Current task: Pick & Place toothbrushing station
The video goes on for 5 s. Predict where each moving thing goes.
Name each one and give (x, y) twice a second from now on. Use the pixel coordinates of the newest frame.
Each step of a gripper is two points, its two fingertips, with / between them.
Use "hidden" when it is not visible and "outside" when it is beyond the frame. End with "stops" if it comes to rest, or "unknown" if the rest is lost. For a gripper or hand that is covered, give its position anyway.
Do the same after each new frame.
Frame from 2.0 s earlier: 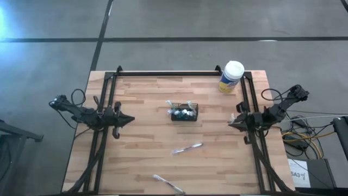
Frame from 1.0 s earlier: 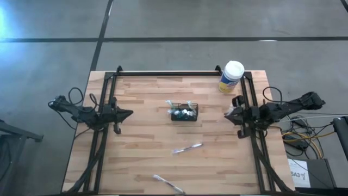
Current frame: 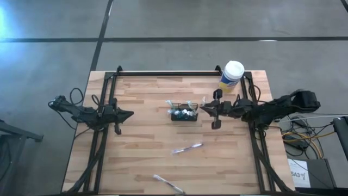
wrapped white toothbrush: (203, 105) (195, 105) (194, 107) (192, 111) stops
robot's right gripper: (200, 106)/(200, 105) (193, 105)/(193, 104) (193, 107)/(193, 107) (191, 111)/(191, 110) (193, 111)/(193, 111) (192, 114)/(194, 110) (195, 112)/(198, 105) (204, 121)/(204, 116) (216, 119)/(216, 119) (212, 131)/(212, 131) (203, 145)/(203, 143)

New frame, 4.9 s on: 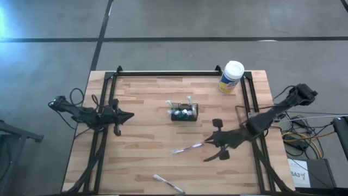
wrapped purple toothbrush: (188, 148) (188, 148) (188, 148) (188, 148) (188, 148) (186, 147) (183, 142) (185, 134) stops
robot's left gripper: (134, 114)/(134, 115) (134, 116)/(135, 117) (134, 116)/(135, 117) (135, 116)/(135, 117) (135, 116)/(135, 117) (135, 116)/(135, 117) (132, 117)/(132, 117) (136, 125)/(135, 128) (155, 123)/(154, 136) (174, 123)/(175, 136) (179, 123)/(180, 134)
robot's right gripper: (205, 143)/(205, 142) (196, 153)/(195, 147) (193, 152)/(191, 146) (192, 151)/(191, 146) (191, 149)/(190, 144) (191, 147)/(191, 146) (180, 144)/(180, 143) (185, 135)/(185, 135) (182, 134)/(182, 133) stops

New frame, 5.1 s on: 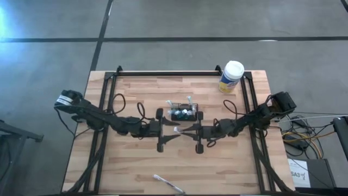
wrapped purple toothbrush: (183, 134) (182, 131) (174, 130) (156, 125) (137, 120) (130, 111) (130, 100) (140, 92) (168, 90) (173, 96) (175, 98)
robot's left gripper: (179, 123)/(180, 134) (180, 129)/(180, 130) (172, 129)/(172, 130) (142, 121)/(142, 121) (134, 121)/(134, 121) (132, 119)/(132, 120) (128, 105)/(128, 106) (147, 90)/(147, 91) (168, 89)/(168, 90) (174, 97)/(174, 97) (176, 99)/(176, 99)
robot's right gripper: (181, 132)/(181, 131) (181, 132)/(181, 131) (182, 132)/(182, 126) (204, 126)/(204, 126) (213, 126)/(213, 125) stops

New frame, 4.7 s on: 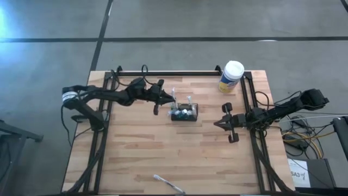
wrapped purple toothbrush: (175, 99) (175, 98) (175, 98) (168, 98) (161, 99) (167, 102) (173, 105) (175, 107) stops
robot's left gripper: (175, 98)/(175, 99) (176, 100)/(176, 100) (177, 97)/(177, 98) (168, 95)/(168, 95) (157, 96)/(157, 97) (168, 99)/(168, 99) (174, 102)/(174, 102) (176, 105)/(175, 105) (175, 102)/(175, 106) (175, 96)/(174, 107) (150, 99)/(148, 110)

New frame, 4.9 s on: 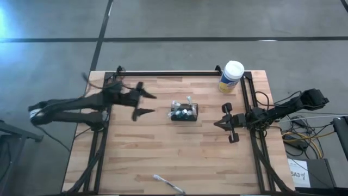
wrapped purple toothbrush: (169, 184) (169, 184) (169, 184) (169, 184) (169, 184) (169, 184) (169, 184) (169, 184) (170, 183) (169, 178) (167, 165)
robot's left gripper: (158, 96)/(156, 108) (132, 108)/(132, 108) (135, 117)/(135, 117) (137, 116)/(137, 116) stops
robot's right gripper: (214, 124)/(214, 124) (214, 123)/(214, 123) (213, 123)/(213, 123) (209, 119)/(209, 119) (187, 133)/(187, 133) (169, 161)/(169, 161) (163, 179)/(164, 176) (163, 183)/(165, 176) (165, 183)/(166, 176) (164, 174)/(164, 173) (157, 156)/(157, 156)

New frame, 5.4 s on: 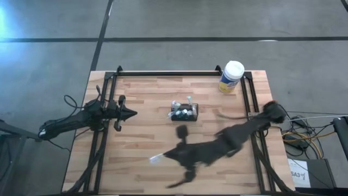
wrapped purple toothbrush: (165, 156) (185, 137) (206, 119) (214, 112) (216, 113) (220, 112) (223, 112) (226, 108) (218, 105) (206, 102) (195, 100)
robot's right gripper: (164, 155)/(164, 155) (201, 131)/(201, 131) (215, 113)/(215, 113) (217, 111)/(217, 111) (215, 112)/(215, 112) (220, 109)/(220, 109) (222, 110)/(222, 110) (226, 106)/(226, 106) (220, 104)/(220, 104) (206, 98)/(206, 98) (193, 95)/(193, 95)

